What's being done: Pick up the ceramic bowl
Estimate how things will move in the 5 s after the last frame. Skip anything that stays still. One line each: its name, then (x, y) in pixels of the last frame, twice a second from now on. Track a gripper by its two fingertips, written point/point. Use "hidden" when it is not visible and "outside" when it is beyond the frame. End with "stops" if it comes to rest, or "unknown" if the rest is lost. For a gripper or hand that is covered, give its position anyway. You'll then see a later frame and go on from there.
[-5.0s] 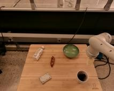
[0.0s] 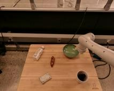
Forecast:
green ceramic bowl: (71, 51) (71, 51) (71, 51) (71, 51) (71, 51) (71, 51) (71, 51) (71, 51) (71, 51) (73, 50) (74, 50)
robot's right gripper: (80, 60)/(75, 50) (80, 60)/(74, 50) (79, 60)/(74, 51) (79, 60)/(74, 51) (79, 60)/(74, 51) (79, 60)/(74, 51) (79, 61)/(73, 52) (78, 61)/(73, 53) (77, 58)/(75, 56) (77, 56)/(77, 56) (78, 55)/(78, 54)

